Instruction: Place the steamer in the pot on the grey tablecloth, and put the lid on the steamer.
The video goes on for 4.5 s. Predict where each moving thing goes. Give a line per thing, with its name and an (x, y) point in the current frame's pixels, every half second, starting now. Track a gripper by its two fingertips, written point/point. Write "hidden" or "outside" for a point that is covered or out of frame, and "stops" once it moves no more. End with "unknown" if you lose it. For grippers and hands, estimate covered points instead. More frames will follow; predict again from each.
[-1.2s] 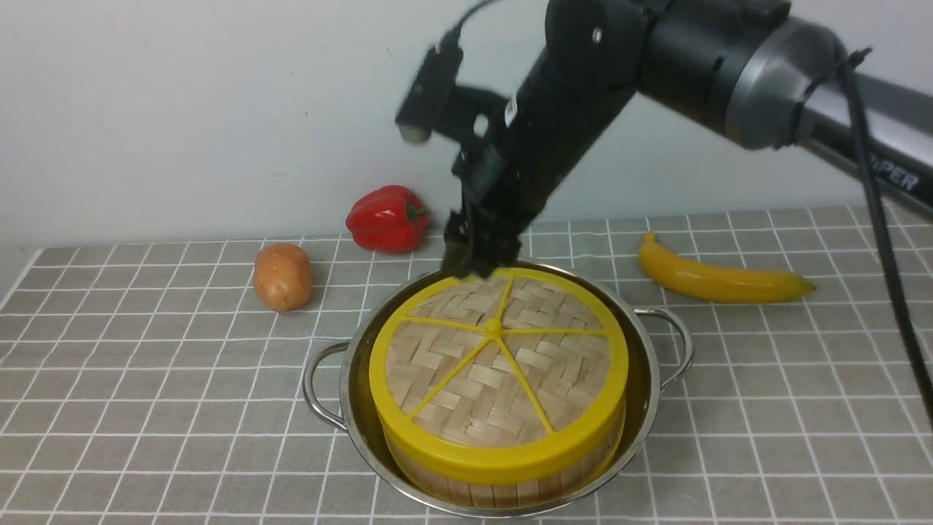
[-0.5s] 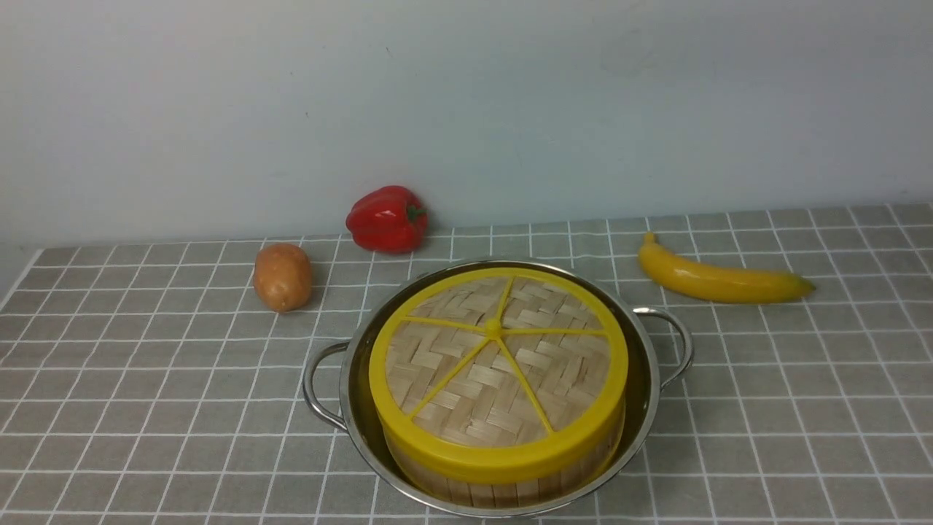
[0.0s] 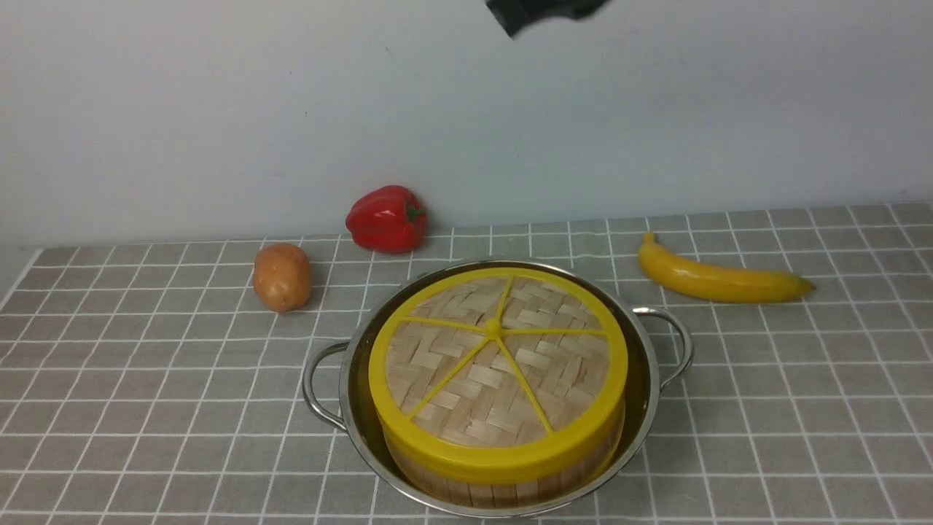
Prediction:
robot's right gripper: (549, 28)/(551, 26) (913, 225)/(923, 223) outside outside outside outside stops

